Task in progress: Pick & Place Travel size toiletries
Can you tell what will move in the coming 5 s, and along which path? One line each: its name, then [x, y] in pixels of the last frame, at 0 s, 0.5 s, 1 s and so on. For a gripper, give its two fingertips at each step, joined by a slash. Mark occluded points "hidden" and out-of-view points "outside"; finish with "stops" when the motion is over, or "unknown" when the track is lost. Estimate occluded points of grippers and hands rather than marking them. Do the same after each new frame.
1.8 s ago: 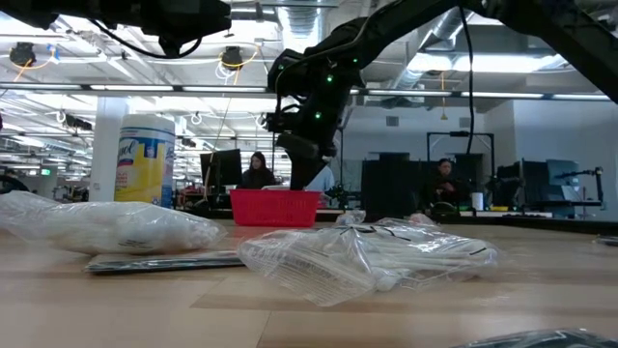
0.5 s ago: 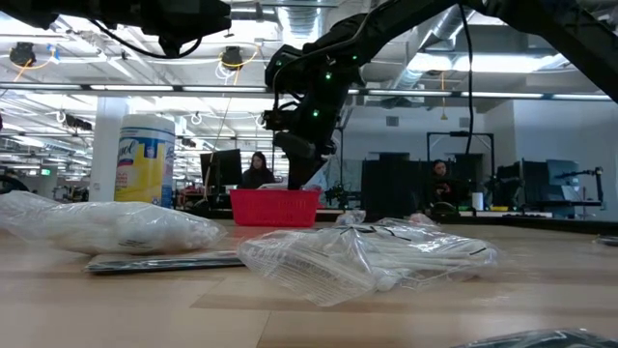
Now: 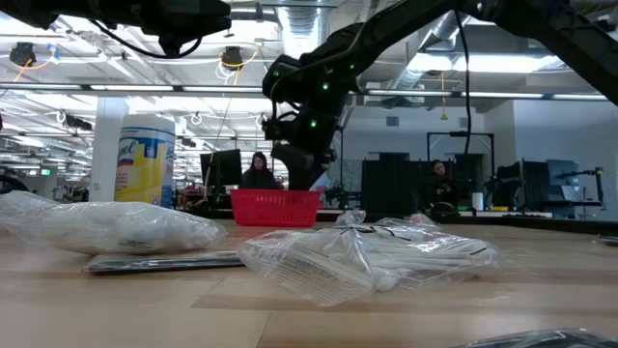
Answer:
robot's left gripper: [232, 23]/[231, 12] [232, 23]/[231, 12] [232, 23]/[231, 13] [232, 24]/[231, 13] [232, 24]/[231, 13] [232, 23]/[231, 12] [222, 12]/outside [178, 31]/[161, 11] [195, 2]/outside [159, 114]/[146, 109] [13, 195]/outside
robot's right gripper: [291, 203]/[294, 201] [288, 201]/[295, 197] [275, 152]/[286, 150] [250, 127]/[262, 127] [287, 93]/[299, 99] [321, 33]/[330, 50] [322, 35]/[328, 52] [321, 28]/[326, 46] [323, 27]/[326, 48] [331, 24]/[332, 46] [351, 10]/[350, 33]

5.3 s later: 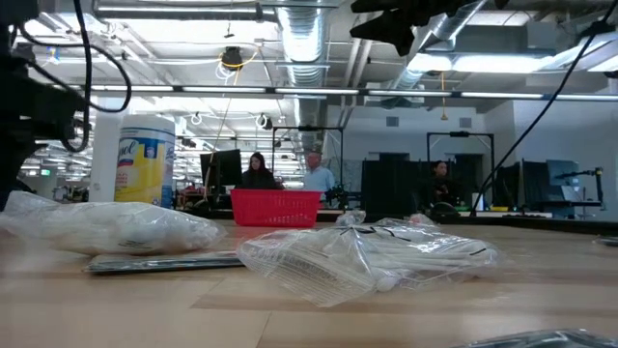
bagged blue toothbrush: [17, 211] [17, 213] [17, 217] [17, 217] [53, 171] [39, 78] hidden hidden hidden hidden hidden
robot's left gripper: outside [3, 217]/outside [28, 215]/[3, 223] [3, 233]/outside [90, 163]/[89, 163] [56, 73]/[56, 72] outside outside outside outside outside
robot's right gripper: [351, 10]/[349, 33] [351, 10]/[349, 33] [350, 10]/[349, 32] [352, 6]/[352, 25] [359, 30]/[360, 47] [360, 27]/[360, 45] [360, 32]/[360, 49] [360, 31]/[360, 48] [360, 31]/[360, 48] [360, 31]/[360, 49] [354, 42]/[355, 58]

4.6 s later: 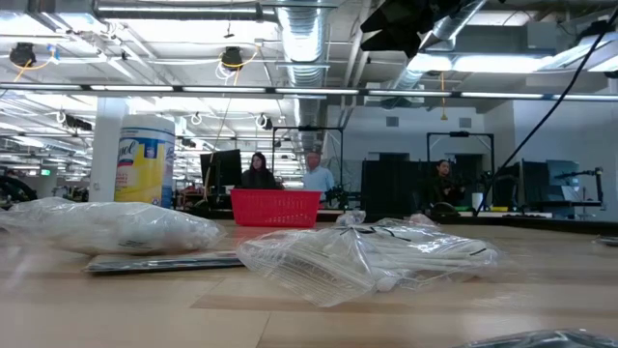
flat dark packet: [166, 262] [166, 262] [166, 262] [166, 262] [166, 262] [166, 262] [166, 262] [170, 261] [188, 258] [207, 254] [231, 247]
clear bag of cotton swabs: [367, 258] [367, 258] [367, 258] [367, 258] [367, 258] [367, 258] [367, 258] [369, 258] [379, 258] [389, 257] [394, 257]
robot's left gripper: outside outside outside outside [78, 78]/[73, 62] [186, 61]/[186, 48] [211, 128]/[215, 126] [266, 74]/[265, 60] [236, 196]/[236, 195] [250, 263]/[250, 263] [267, 236]/[267, 236]
robot's right gripper: [360, 31]/[360, 49] [354, 51]/[355, 66] [355, 63]/[357, 77] [376, 26]/[373, 45] outside/[396, 6] [423, 18]/[418, 41] [447, 3]/[441, 26] outside/[436, 17] [432, 11]/[426, 33] stops

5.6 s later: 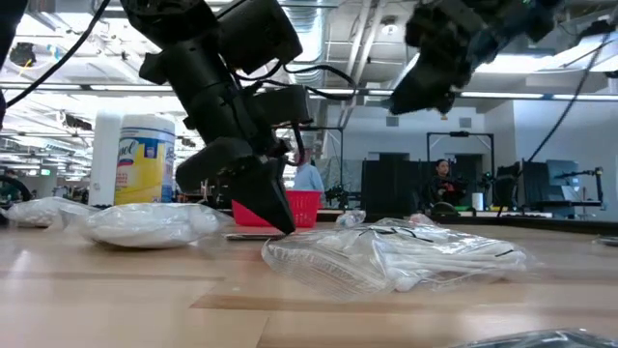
robot's left gripper: [290, 230]/[290, 230] [290, 186]/[290, 186] [240, 239]/[240, 239] [251, 237]/[251, 237] [258, 232]/[258, 232] [299, 199]/[299, 199] [253, 128]/[253, 128] stops
robot's right gripper: [389, 103]/[389, 113] [352, 136]/[352, 136] [339, 187]/[339, 187] [337, 214]/[337, 214] [332, 179]/[332, 179] [335, 183]/[335, 183] [336, 196]/[336, 196] [331, 217]/[331, 217] [326, 243]/[326, 243] [338, 239]/[338, 239] [324, 223]/[324, 223]

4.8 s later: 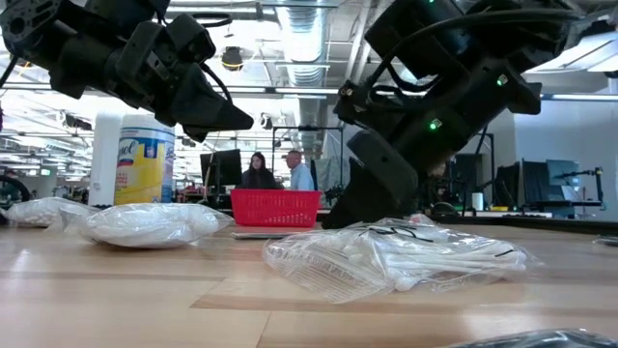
flat dark packet: [273, 235] [273, 235] [273, 235] [273, 235] [277, 233] [275, 231] [272, 230] [273, 228] [272, 226] [272, 224] [270, 221]
robot's left gripper: [252, 125]/[252, 125] [252, 125]/[252, 125] [252, 125]/[252, 125] [252, 125]/[252, 125] [252, 125]/[252, 125] [252, 172]/[253, 164] [266, 228]/[275, 210] [279, 231]/[286, 213] [289, 224]/[293, 214] [285, 228]/[289, 222] [286, 230]/[287, 229]
robot's right gripper: [328, 227]/[328, 227] [324, 224]/[324, 224] [329, 229]/[329, 229] [329, 228]/[329, 228] [336, 236]/[336, 236] [330, 252]/[330, 252] [331, 254]/[331, 254] [332, 254]/[332, 254] [328, 252]/[328, 252] stops

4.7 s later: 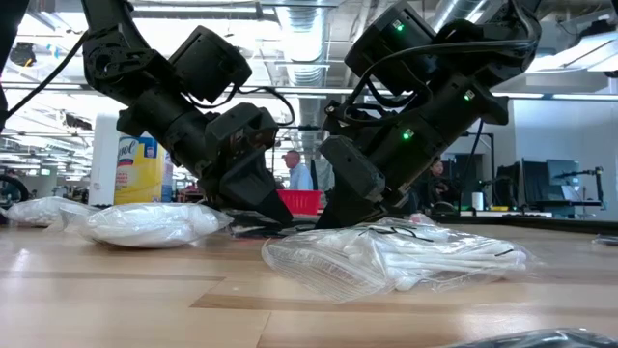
flat dark packet: [271, 223] [268, 219] [276, 136] [275, 155] [274, 173] [273, 187] [271, 187] [270, 186] [269, 183] [266, 191] [268, 200]
robot's left gripper: [285, 229]/[288, 223] [285, 224]/[285, 224] [280, 138]/[280, 138] [268, 118]/[268, 118] [284, 141]/[284, 141] [276, 190]/[276, 190] [282, 179]/[282, 179] [277, 179]/[277, 179] [278, 179]/[280, 180] [277, 152]/[282, 155] [275, 110]/[280, 109]
robot's right gripper: [328, 251]/[328, 251] [323, 240]/[324, 239] [305, 210]/[311, 209] [303, 208]/[311, 207] [311, 217]/[317, 215] [319, 225]/[324, 223] stops

